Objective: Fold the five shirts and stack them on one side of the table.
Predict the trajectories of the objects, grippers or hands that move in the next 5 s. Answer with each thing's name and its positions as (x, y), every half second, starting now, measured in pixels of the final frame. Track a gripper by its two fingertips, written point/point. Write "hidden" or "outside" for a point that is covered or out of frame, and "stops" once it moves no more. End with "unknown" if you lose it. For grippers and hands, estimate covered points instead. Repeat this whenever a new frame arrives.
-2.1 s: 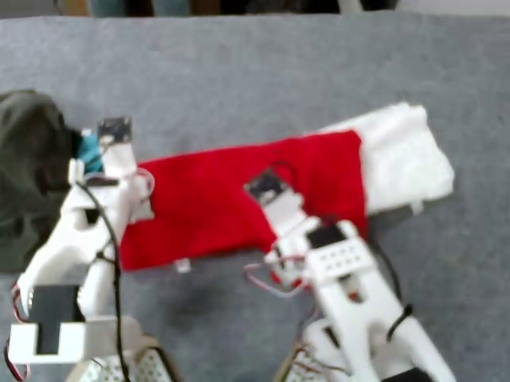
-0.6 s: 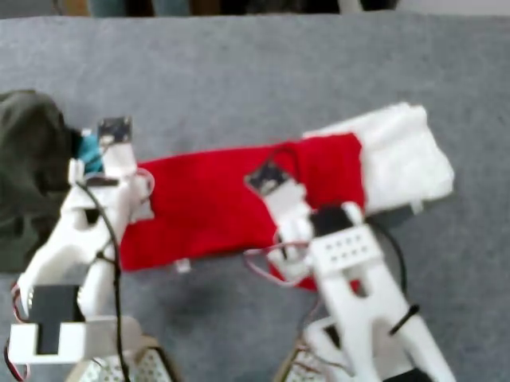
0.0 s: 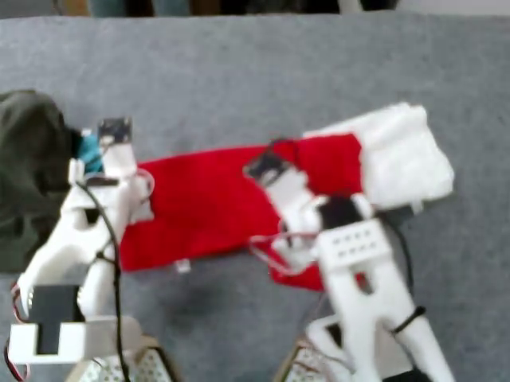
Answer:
red shirt: (247, 207) (247, 207) (247, 207) (247, 207) (247, 207) (247, 207) (247, 207) (233, 208) (220, 209) (209, 210) (209, 210)
dark olive shirt: (34, 179) (34, 179) (36, 175) (24, 165) (20, 162) stops
teal shirt: (94, 155) (94, 155) (91, 157) (69, 161) (61, 163) stops
left gripper: (139, 217)/(131, 219) (112, 207)/(104, 208) (73, 201)/(65, 204) (45, 174)/(38, 179) (86, 146)/(77, 150) (104, 202)/(92, 205) (139, 224)/(104, 231) (126, 222)/(101, 227) (112, 220)/(98, 224) (104, 215)/(96, 218) (115, 193)/(97, 202)
right gripper: (308, 257)/(316, 252) (325, 206)/(333, 202) (321, 200)/(329, 196) (321, 200)/(329, 196) (324, 188)/(332, 184) (355, 155)/(365, 151) (359, 153)/(369, 149) (350, 154)/(361, 149) (340, 155)/(354, 149) (329, 156)/(345, 149) (311, 157)/(331, 147)

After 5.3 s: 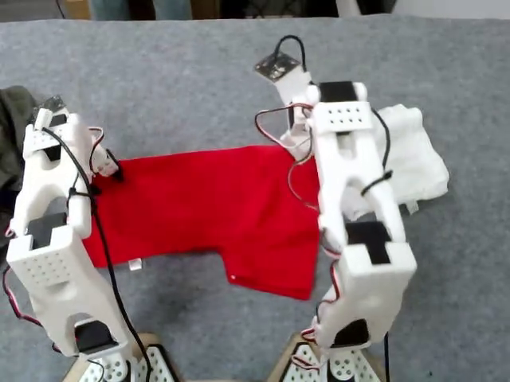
red shirt: (209, 210) (209, 210) (209, 210) (209, 210) (209, 210) (209, 210) (209, 210) (206, 205) (200, 201) stops
left gripper: (122, 180)/(98, 193) (120, 181)/(100, 191) (120, 187)/(101, 194) (121, 192)/(102, 198) (122, 195)/(103, 200) (122, 197)/(104, 202) stops
right gripper: (300, 158)/(323, 146) (308, 156)/(317, 150) (301, 212)/(307, 201) (294, 267)/(298, 251) (289, 280)/(292, 266) (284, 283)/(286, 272) (280, 285)/(281, 279) (269, 249)/(269, 243) (257, 222)/(257, 216) (261, 196)/(261, 189) (261, 180)/(270, 167)

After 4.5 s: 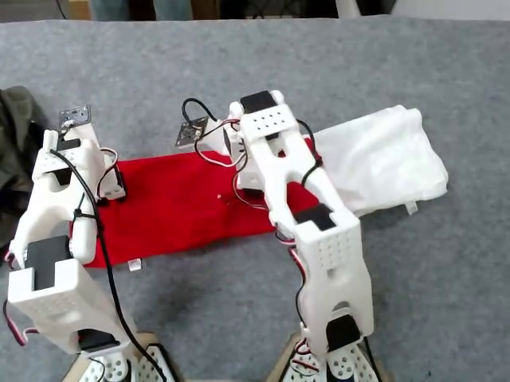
red shirt: (197, 199) (197, 199) (197, 199) (197, 199) (197, 199) (196, 200) (196, 201) (188, 202) (184, 201) (202, 197) (221, 193)
left gripper: (123, 200)/(104, 205) (123, 200)/(104, 205) (123, 200)/(104, 205) (121, 200)/(103, 205) (115, 204)/(94, 211) (106, 215)/(81, 224) (98, 225)/(67, 236) (81, 222)/(70, 225) (76, 210)/(70, 213) (144, 197)/(139, 197) (213, 183)/(207, 182)
right gripper: (261, 196)/(261, 189) (261, 180)/(270, 167) (279, 178)/(288, 165) (295, 184)/(303, 174) (300, 174)/(309, 165) (304, 185)/(313, 177) (308, 197)/(317, 189) (332, 174)/(342, 167) (373, 137)/(384, 130) (414, 140)/(425, 135) (455, 143)/(465, 140)

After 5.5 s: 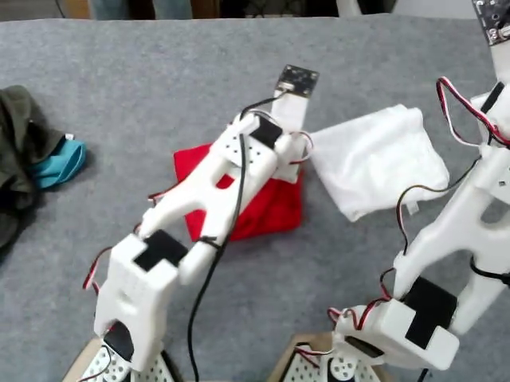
left gripper: (282, 169)/(276, 167) (215, 157)/(205, 157) (149, 144)/(134, 146) (135, 182)/(122, 185) (136, 220)/(125, 222) stops
right gripper: (496, 146)/(506, 145) (397, 154)/(408, 150) (299, 162)/(310, 155) (256, 173)/(269, 164) (244, 173)/(259, 163) (276, 140)/(293, 131) (257, 152)/(273, 143) (242, 165)/(256, 155) (240, 175)/(252, 166) (240, 179)/(248, 173) (265, 190)/(272, 185)

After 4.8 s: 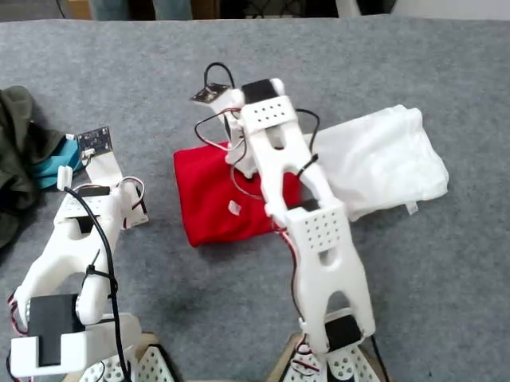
left gripper: (136, 220)/(127, 223) (136, 220)/(127, 223) (136, 220)/(127, 223) (136, 220)/(127, 223) (136, 220)/(127, 223) (136, 220)/(127, 223) (175, 158)/(166, 158) (188, 164)/(181, 164) (187, 158)/(179, 158) (195, 195)/(188, 194) (203, 232)/(196, 231)
right gripper: (252, 181)/(259, 176) (285, 203)/(292, 198) (317, 202)/(325, 197) (273, 182)/(280, 177) (284, 214)/(292, 209) (316, 233)/(324, 229) (307, 192)/(316, 187) (312, 216)/(320, 212) (316, 208)/(324, 204) (299, 179)/(307, 175) (283, 150)/(291, 146)

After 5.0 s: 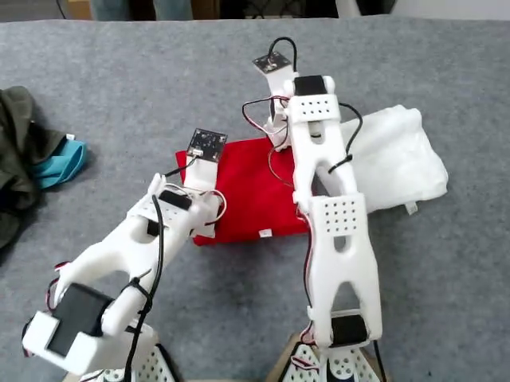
left gripper: (203, 232)/(196, 231) (196, 205)/(188, 204) (189, 177)/(181, 177) (186, 166)/(178, 166) stops
right gripper: (283, 150)/(291, 146) (292, 161)/(300, 157) (301, 172)/(309, 168) (304, 202)/(313, 197) (310, 211)/(318, 206) (316, 227)/(328, 222) (302, 224)/(321, 222) (287, 212)/(311, 212) (289, 213)/(308, 214) (292, 214)/(306, 215) (296, 215)/(305, 215)

